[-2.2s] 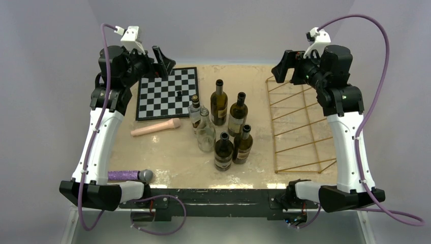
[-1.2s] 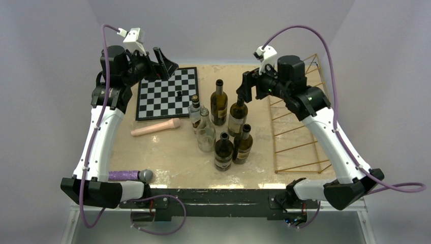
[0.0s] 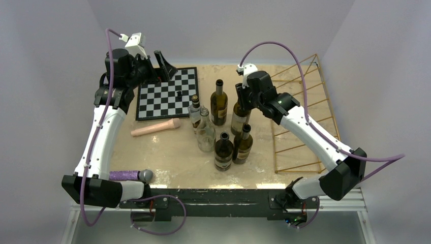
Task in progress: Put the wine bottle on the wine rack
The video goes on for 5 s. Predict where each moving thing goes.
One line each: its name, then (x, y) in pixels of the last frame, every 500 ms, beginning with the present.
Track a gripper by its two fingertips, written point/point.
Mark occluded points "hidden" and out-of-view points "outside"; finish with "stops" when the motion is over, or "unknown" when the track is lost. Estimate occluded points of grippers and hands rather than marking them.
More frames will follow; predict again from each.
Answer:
green wine bottle with cream label: (240, 113) (252, 98) (270, 77) (277, 71) (281, 69) (281, 71) (284, 71) (287, 72) (291, 73) stops
robot's left gripper: (158, 70)/(176, 69) (159, 70)/(177, 70) (157, 71)/(176, 71) (156, 72)/(175, 72) (156, 76)/(175, 75) (155, 77)/(174, 76) (157, 77)/(175, 76) (158, 77)/(176, 76) (159, 78)/(177, 77) (161, 81)/(178, 79) (162, 81)/(179, 79)
robot's right gripper: (240, 101)/(246, 98) (258, 74)/(265, 73) (278, 60)/(284, 61) (288, 49)/(294, 51) (293, 54)/(298, 56) (292, 55)/(297, 57) (292, 53)/(302, 58) (291, 52)/(305, 60) (293, 60)/(307, 71) (292, 62)/(306, 72) (274, 59)/(290, 65)

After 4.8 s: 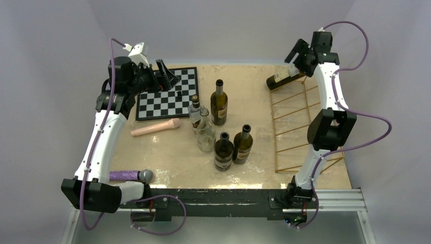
olive wine bottle with brown label: (242, 145) (242, 145) (242, 145) (242, 145) (242, 145) (242, 145) (249, 135) (266, 111) (278, 90) (282, 81) (287, 82)
robot's left gripper: (161, 81)/(178, 79) (163, 81)/(180, 80) (166, 76)/(182, 76) (170, 79)/(185, 78) (170, 81)/(185, 80) (170, 81)/(185, 80) (170, 82)/(185, 81) (168, 82)/(183, 81) (167, 83)/(183, 82) stops
robot's right gripper: (286, 61)/(300, 71) (266, 59)/(284, 60) (239, 106)/(255, 96) (243, 124)/(259, 112) (238, 135)/(247, 126) (241, 132)/(246, 128) (246, 123)/(251, 119) (266, 91)/(273, 90) (287, 73)/(294, 75) (292, 63)/(298, 66) (297, 62)/(303, 65)

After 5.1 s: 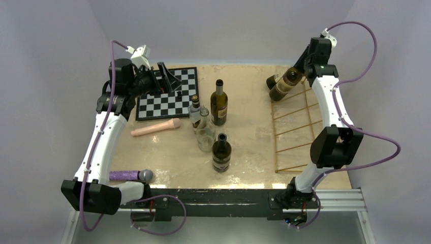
olive wine bottle with brown label: (288, 82) (287, 83) (288, 84) (292, 85) (296, 87) stops
robot's left gripper: (165, 84)/(181, 82) (164, 82)/(181, 81) (162, 83)/(179, 81) (162, 83)/(179, 81) (162, 83)/(179, 81) (162, 83)/(179, 81) (163, 80)/(180, 79) (168, 81)/(183, 79) (167, 84)/(182, 83) (167, 99)/(182, 97) (165, 108)/(180, 107)
robot's right gripper: (299, 64)/(305, 67) (299, 67)/(304, 70) (300, 66)/(307, 72) (301, 72)/(311, 82) (299, 77)/(310, 89) (295, 70)/(311, 79) (254, 77)/(270, 69) (232, 120)/(243, 102) (219, 137)/(229, 118) (216, 144)/(228, 128) (213, 144)/(219, 136)

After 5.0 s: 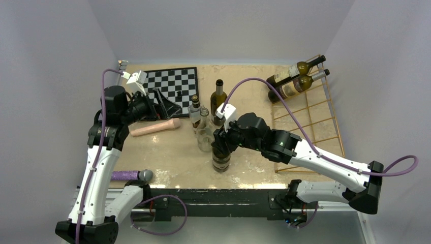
dark wine bottle with white label: (222, 154) (224, 150) (243, 131) (273, 106) (278, 97) (284, 93) (288, 93) (290, 97) (292, 99) (297, 102) (298, 102)
robot's left gripper: (165, 107)/(180, 107) (165, 112)/(180, 112) (163, 104)/(178, 108) (164, 102)/(179, 106) (159, 103)/(176, 107) (159, 108)/(176, 111) (160, 112)/(176, 114) (160, 115)/(176, 117) (159, 117)/(176, 119) stops
robot's right gripper: (212, 143)/(220, 134) (219, 136)/(223, 132) (246, 105)/(252, 102) (277, 86)/(284, 85) (288, 75)/(295, 76) (297, 73)/(303, 75) (300, 77)/(306, 79) (302, 80)/(307, 83) (304, 83)/(310, 89) (304, 88)/(315, 97) (302, 91)/(316, 103)

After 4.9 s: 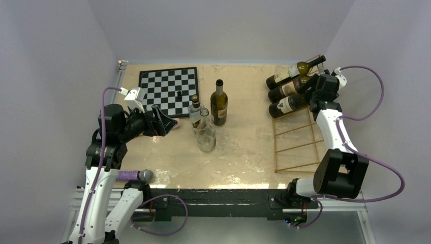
clear glass wine bottle: (206, 132) (206, 132) (206, 132) (206, 132) (206, 132) (206, 132) (208, 132) (223, 128) (259, 120) (276, 120) (279, 119)
robot's left gripper: (160, 119)/(176, 121) (159, 120)/(176, 122) (158, 123)/(175, 126) (156, 127)/(173, 129) (156, 127)/(173, 130) (156, 128)/(173, 130) (158, 126)/(174, 128) stops
robot's right gripper: (302, 90)/(315, 101) (305, 97)/(321, 111) (279, 94)/(297, 99) (236, 124)/(249, 107) (203, 123)/(214, 109) (197, 122)/(205, 112) (199, 118)/(204, 113) (213, 116)/(219, 111) (257, 99)/(264, 98) (285, 98)/(292, 99) (290, 97)/(297, 99)

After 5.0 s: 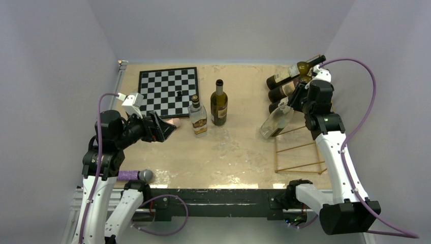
clear glass wine bottle: (279, 119) (283, 116) (287, 115) (290, 115) (294, 117) (298, 118) stops
robot's right gripper: (291, 97)/(298, 99) (296, 93)/(303, 95) (303, 91)/(310, 94) (304, 92)/(310, 95) (307, 96)/(315, 101) (307, 103)/(320, 113) (307, 106)/(324, 118) (287, 92)/(305, 98) (232, 98)/(248, 89) (218, 91)/(230, 84) (214, 92)/(222, 87)

